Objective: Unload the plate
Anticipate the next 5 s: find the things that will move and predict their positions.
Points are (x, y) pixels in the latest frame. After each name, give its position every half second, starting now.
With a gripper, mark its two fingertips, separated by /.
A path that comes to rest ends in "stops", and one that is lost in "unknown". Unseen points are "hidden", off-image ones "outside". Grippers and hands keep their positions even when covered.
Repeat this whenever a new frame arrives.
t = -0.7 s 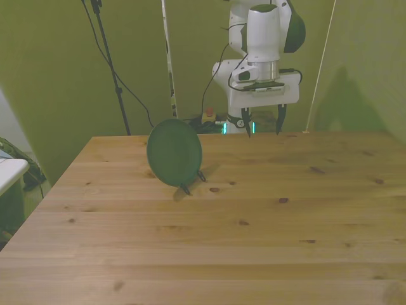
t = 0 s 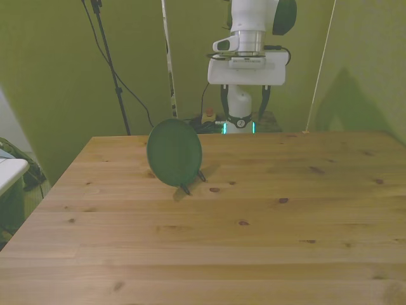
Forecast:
gripper: (229, 118)/(258, 119) (195, 93)/(223, 97) (165, 95)/(189, 101) (157, 100)/(182, 107) (160, 105)/(186, 113) (155, 104)/(181, 115) (154, 113)/(180, 125) (153, 115)/(178, 128) (154, 119)/(174, 129) (158, 121)/(169, 127) (163, 123)/(163, 123)

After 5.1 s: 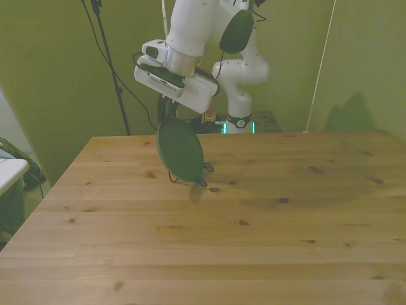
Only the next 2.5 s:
green plate: (180, 149) (200, 164) (220, 179) (250, 204) (251, 218) (246, 217)
gripper: (163, 123)/(163, 123) (159, 114)/(159, 114) (178, 134)/(178, 134) (221, 176)/(221, 176) (216, 196)/(216, 196) (211, 197)/(211, 197)

